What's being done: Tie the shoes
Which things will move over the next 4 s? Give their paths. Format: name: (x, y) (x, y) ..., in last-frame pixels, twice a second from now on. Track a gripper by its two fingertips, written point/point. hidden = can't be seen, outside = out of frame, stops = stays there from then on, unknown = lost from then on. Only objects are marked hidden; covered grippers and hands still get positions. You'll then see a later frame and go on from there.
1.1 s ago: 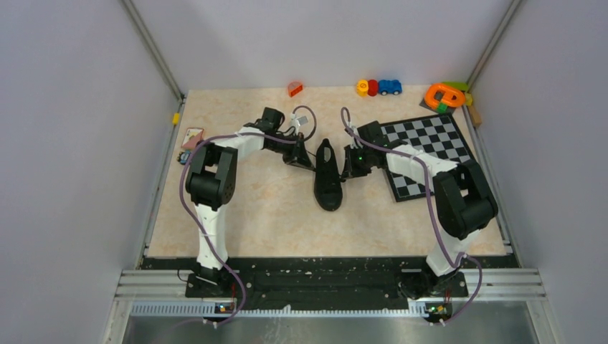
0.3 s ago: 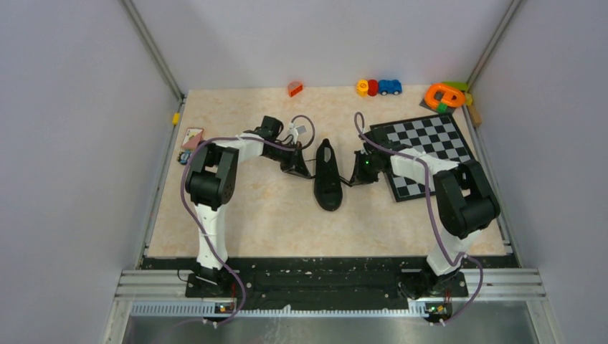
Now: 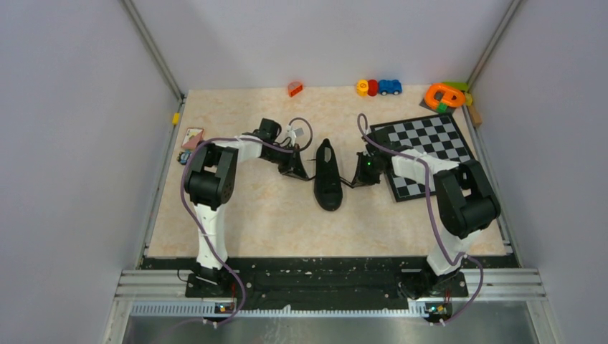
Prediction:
robot's left gripper: (307, 178)/(307, 178) (307, 180)/(307, 180) (306, 181)/(306, 181) (304, 181)/(304, 181) (299, 179)/(302, 179) (264, 133)/(285, 135) (204, 173)/(228, 165) (201, 170)/(221, 164) (211, 166)/(234, 163)
robot's right gripper: (353, 185)/(353, 185) (354, 188)/(354, 188) (354, 188)/(354, 188) (355, 189)/(355, 189) (353, 186)/(358, 188) (353, 124)/(374, 128) (399, 152)/(424, 157) (411, 171)/(435, 174) (409, 165)/(436, 169)

